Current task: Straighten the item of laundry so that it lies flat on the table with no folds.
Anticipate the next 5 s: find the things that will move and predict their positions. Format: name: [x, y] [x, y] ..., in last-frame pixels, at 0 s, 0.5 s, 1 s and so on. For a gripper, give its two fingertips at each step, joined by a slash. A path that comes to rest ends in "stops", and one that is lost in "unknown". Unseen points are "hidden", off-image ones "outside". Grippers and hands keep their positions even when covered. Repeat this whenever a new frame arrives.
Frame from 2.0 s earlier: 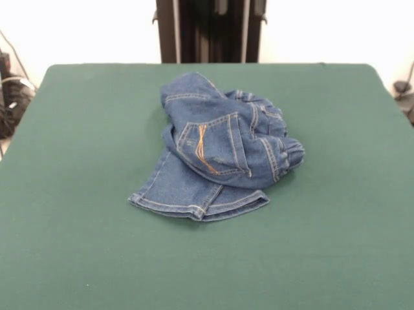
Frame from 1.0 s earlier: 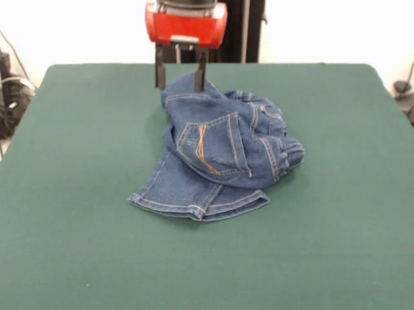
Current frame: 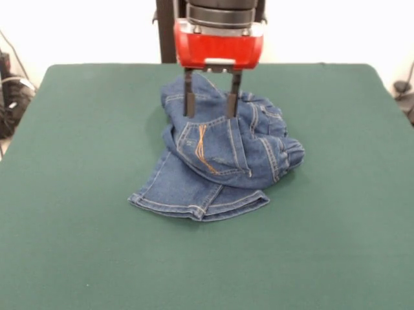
gripper: [231, 117]/[200, 116] [260, 139]/[231, 139] [310, 168]/[281, 170] [342, 173]/[311, 176] [331, 178]/[301, 178] [309, 186]/[283, 184] [301, 181]/[277, 178] [303, 178]/[279, 174] [302, 181]/[278, 177] [303, 170]/[279, 166] [313, 141]/[287, 136]

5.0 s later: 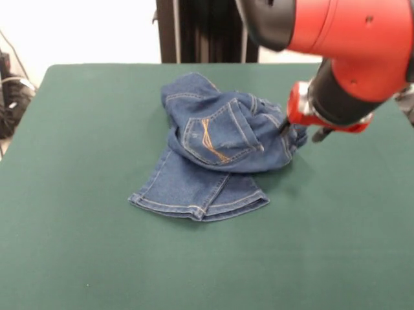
gripper: [313, 141]/[287, 136] [320, 131]/[294, 126] [319, 132]/[293, 127] [320, 145]/[294, 141] [319, 156]/[294, 152] [309, 163]/[286, 159] [306, 165]/[284, 162] [305, 165]/[283, 161] [295, 160]/[295, 160] [295, 159]/[294, 159] [293, 153]/[292, 153]

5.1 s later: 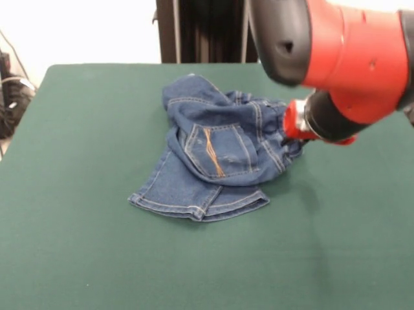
blue jeans: [222, 150] [221, 147] [237, 150] [257, 148] [275, 146] [287, 148] [305, 147] [326, 147] [356, 149] [383, 158] [401, 175]
gripper: [292, 148]/[291, 148] [299, 135]/[298, 135] [337, 135]/[337, 135] [380, 122]/[380, 122] outside outside outside outside outside outside outside

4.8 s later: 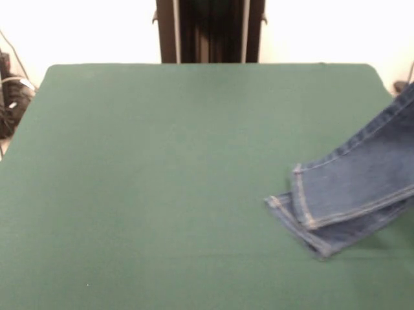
blue jeans: [398, 170] [405, 184] [409, 195] hidden hidden hidden hidden hidden hidden hidden [411, 155]

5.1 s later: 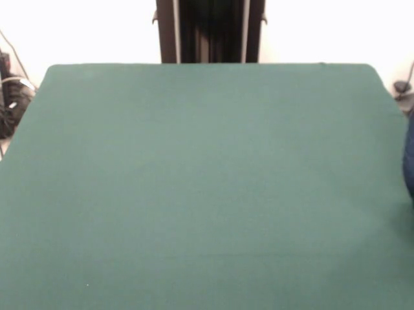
blue jeans: [411, 155] [403, 124] [391, 130] [374, 141] [349, 153] [332, 161] [312, 164] [285, 161] [264, 156] [239, 150] [210, 146]
gripper: outside outside outside [301, 10]/[301, 10] [243, 31]/[242, 31] [217, 44]/[217, 44] [186, 53]/[185, 53] [146, 57]/[146, 57] [126, 54]/[126, 54] [95, 50]/[95, 51] [65, 52]/[65, 52]

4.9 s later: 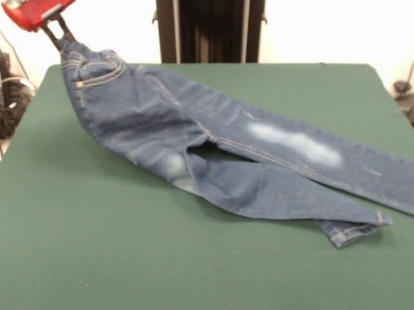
blue jeans: [214, 147] [192, 145] [168, 144] [141, 144] [133, 144] [126, 144] [122, 143] [120, 144] [122, 149] stops
gripper: [78, 51]/[77, 52] [48, 53]/[48, 53] [19, 51]/[18, 52] outside outside outside outside outside outside outside outside

